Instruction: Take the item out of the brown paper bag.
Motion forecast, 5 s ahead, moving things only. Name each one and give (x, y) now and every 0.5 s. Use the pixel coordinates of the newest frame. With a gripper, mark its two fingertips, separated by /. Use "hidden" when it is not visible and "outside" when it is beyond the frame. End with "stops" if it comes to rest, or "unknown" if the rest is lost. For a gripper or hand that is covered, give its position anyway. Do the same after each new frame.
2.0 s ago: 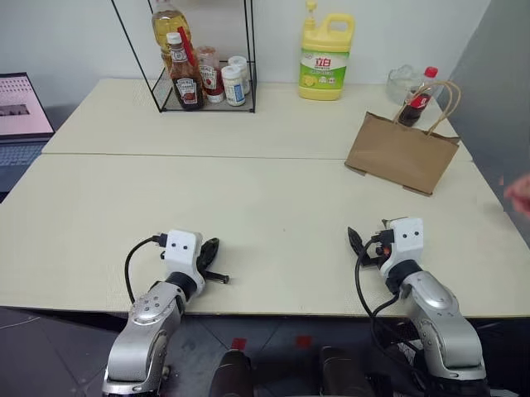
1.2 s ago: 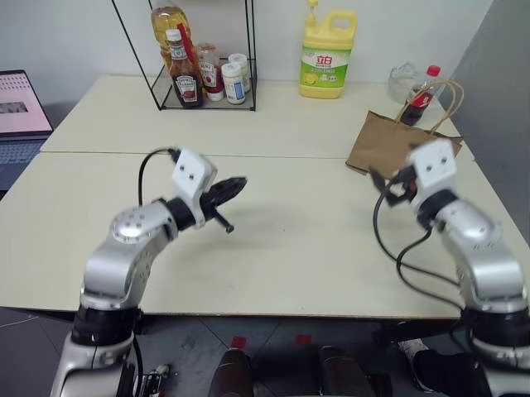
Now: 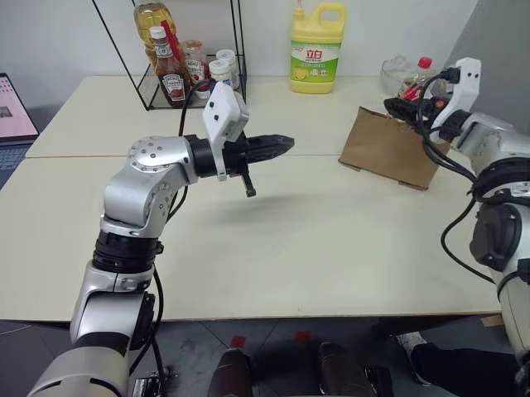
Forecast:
brown paper bag: (393, 146) (393, 147) (390, 149) (383, 150) (383, 151) (383, 151) (383, 152) (383, 152) (385, 153) (384, 153) (377, 151)
left gripper: (294, 140)/(294, 143) (289, 136)/(290, 140) (287, 133)/(288, 137) (281, 144)/(281, 148) stops
right gripper: (383, 102)/(400, 98) (380, 103)/(387, 100) (382, 108)/(385, 104) (368, 96)/(370, 92) (367, 96)/(370, 92) (370, 99)/(373, 95) (376, 101)/(378, 97) (373, 102)/(376, 98) (369, 108)/(371, 104) stops

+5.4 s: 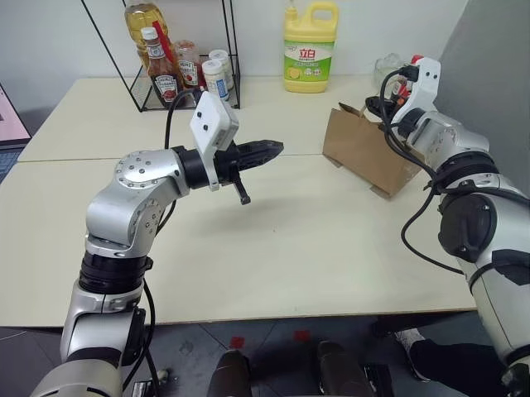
brown paper bag: (372, 149) (302, 148) (263, 161) (261, 170) (263, 172) (269, 171) (269, 177) (273, 207) (275, 218) stops
left gripper: (283, 144)/(283, 148) (245, 205)/(247, 208) (227, 222)/(229, 226) (224, 222)/(226, 225) (226, 215)/(227, 218) (205, 133)/(207, 137) (224, 132)/(226, 136) (229, 207)/(230, 210) (240, 235)/(239, 242) (273, 258)/(267, 285) (287, 265)/(285, 280)
right gripper: (365, 102)/(368, 98) (289, 96)/(291, 92) (241, 107)/(247, 103) (232, 130)/(246, 117) (271, 145)/(285, 122) (301, 178)/(320, 152) (307, 207)/(334, 188) (331, 202)/(359, 187) (339, 228)/(364, 208) (330, 275)/(345, 243) (326, 285)/(341, 250)

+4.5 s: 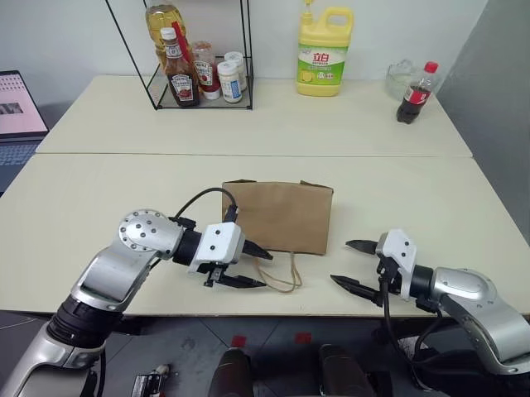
brown paper bag: (277, 218) (277, 218) (277, 213) (279, 211) (280, 212) (280, 209) (278, 205) (277, 204) (277, 203) (282, 199) (287, 195)
orange soda bottle with blue cap: hidden hidden hidden hidden hidden (280, 208) (279, 208) (278, 206) (277, 204) (281, 201) (284, 197)
left gripper: (273, 258)/(267, 285) (287, 265)/(285, 280) (289, 222)/(289, 225) (287, 213)/(287, 216) (284, 201)/(284, 204) (280, 165)/(281, 169) (280, 142)/(281, 145) (282, 138)/(282, 141) stops
right gripper: (330, 275)/(345, 243) (326, 285)/(341, 250) (323, 323)/(319, 271) (282, 298)/(282, 255) (280, 288)/(281, 272) (283, 286)/(285, 283) (286, 279)/(290, 270) (291, 261)/(300, 239) (271, 236)/(282, 209) (271, 223)/(282, 200) (271, 211)/(283, 191)

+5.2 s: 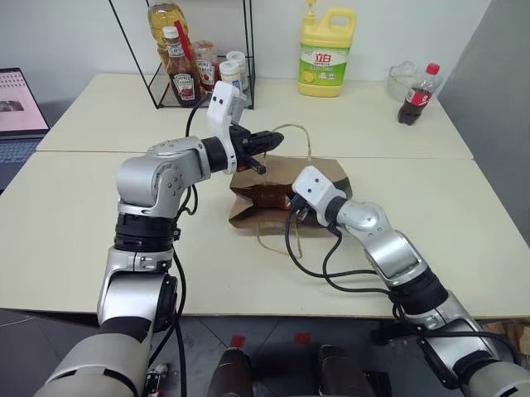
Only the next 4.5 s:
brown paper bag: (289, 194) (289, 194) (289, 195) (286, 192) (282, 191) (281, 188) (282, 188) (282, 185) (280, 171) (277, 160)
orange soda bottle with blue cap: (286, 196) (286, 194) (288, 195) (291, 199) (296, 206) (332, 194) (375, 205) (401, 211) stops
left gripper: (283, 135)/(284, 138) (285, 135)/(286, 138) (287, 133)/(288, 137) (285, 133)/(286, 136) (282, 135)/(283, 138) (284, 136)/(285, 140) (285, 137)/(286, 141) (282, 134)/(284, 138) (263, 116)/(274, 122) (235, 100)/(259, 110)
right gripper: (272, 206)/(283, 187) (270, 207)/(279, 184) (271, 208)/(278, 185) (282, 214)/(291, 184) (299, 227)/(311, 184) (335, 215)/(347, 176) (376, 222)/(387, 191) (393, 227)/(407, 196) (371, 215)/(393, 188) (354, 213)/(383, 189)

